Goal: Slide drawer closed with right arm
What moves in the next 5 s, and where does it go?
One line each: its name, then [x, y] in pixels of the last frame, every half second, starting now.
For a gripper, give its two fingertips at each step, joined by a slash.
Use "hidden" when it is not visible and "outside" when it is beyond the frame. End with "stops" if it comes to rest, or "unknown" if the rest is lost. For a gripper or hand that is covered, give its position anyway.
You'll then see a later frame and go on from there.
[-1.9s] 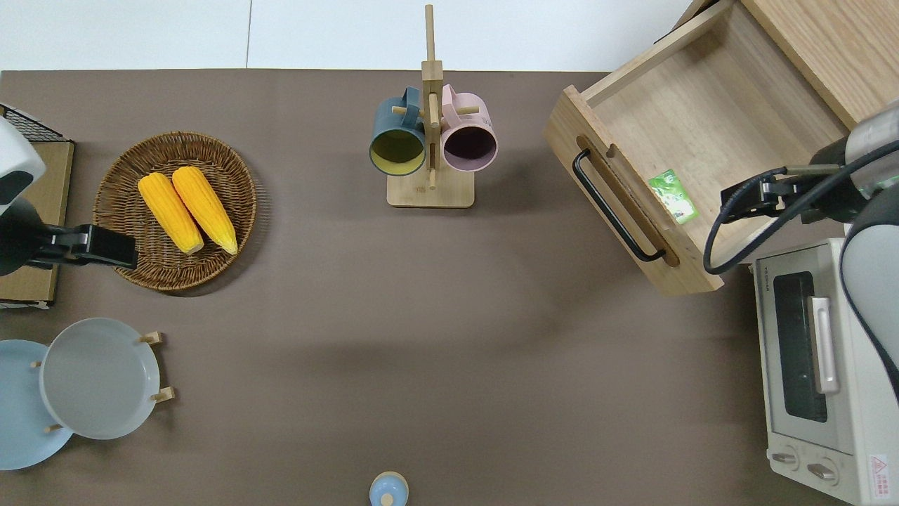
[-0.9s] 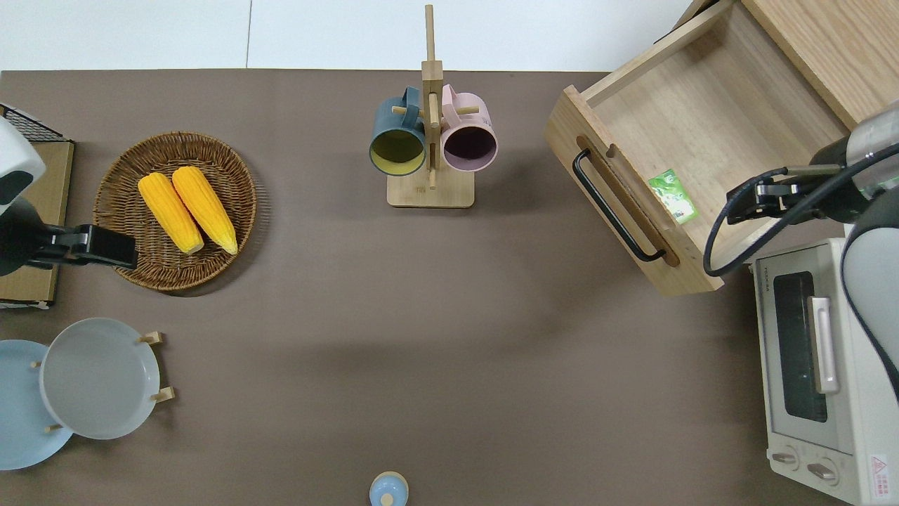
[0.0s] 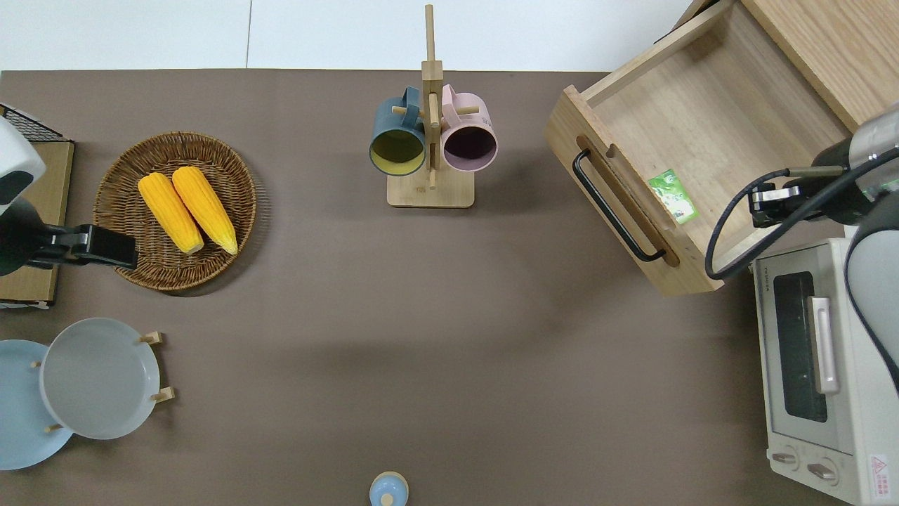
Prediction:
wooden drawer with black handle: [707, 149] [707, 149] [707, 149] [707, 149] [707, 149] [707, 149] [707, 149] [707, 148] [710, 146] [713, 144] [727, 134]
right gripper: [756, 200]/[757, 218] [710, 213]/[711, 231] [616, 236]/[618, 253] [576, 249]/[579, 264] [537, 245]/[542, 257] [552, 233]/[559, 246] [568, 222]/[576, 234] [585, 212]/[593, 223] [602, 202]/[610, 214] [619, 193]/[628, 204] [639, 180]/[647, 191]

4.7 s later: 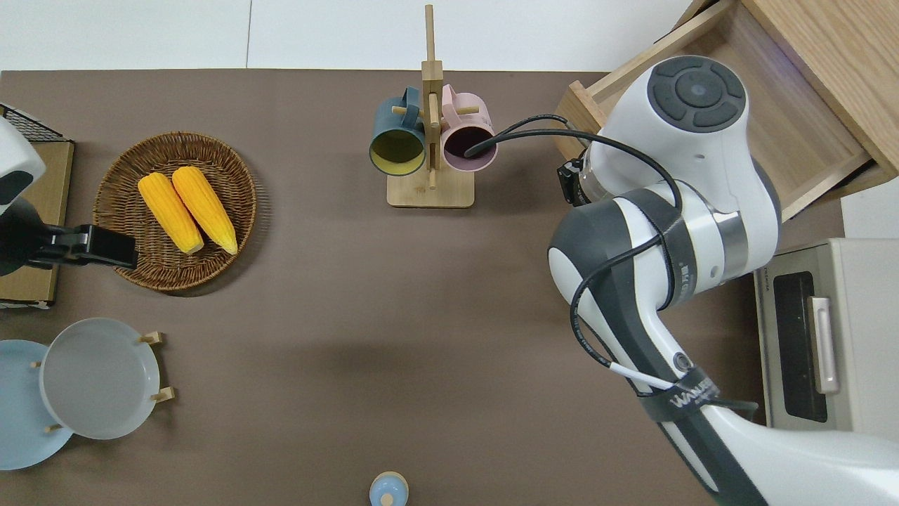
wooden drawer with black handle: [714, 143] [734, 129] [754, 115] [798, 86] [815, 74] [825, 67] [835, 60] [843, 55] stops
right gripper: [625, 190]/[634, 201] [645, 175]/[654, 186] [666, 160]/[674, 171] [713, 131]/[722, 143] [730, 119]/[739, 131] [742, 114]/[751, 125] [754, 109]/[762, 120] [764, 104]/[772, 115] [762, 106]/[770, 117] [749, 110]/[757, 121] [704, 138]/[712, 150]

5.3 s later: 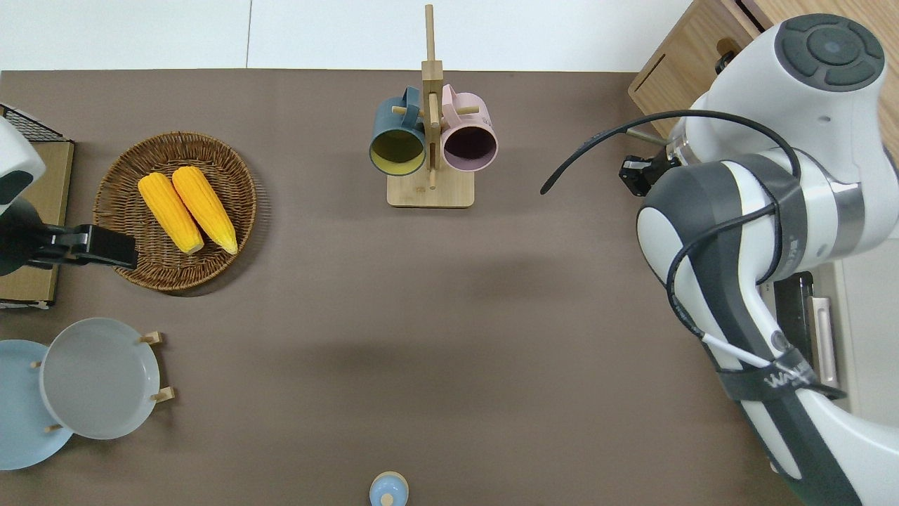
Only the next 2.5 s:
right gripper: [663, 164]/[670, 177] [682, 191]/[688, 205] [701, 217]/[706, 233] [716, 238]/[720, 256] stops

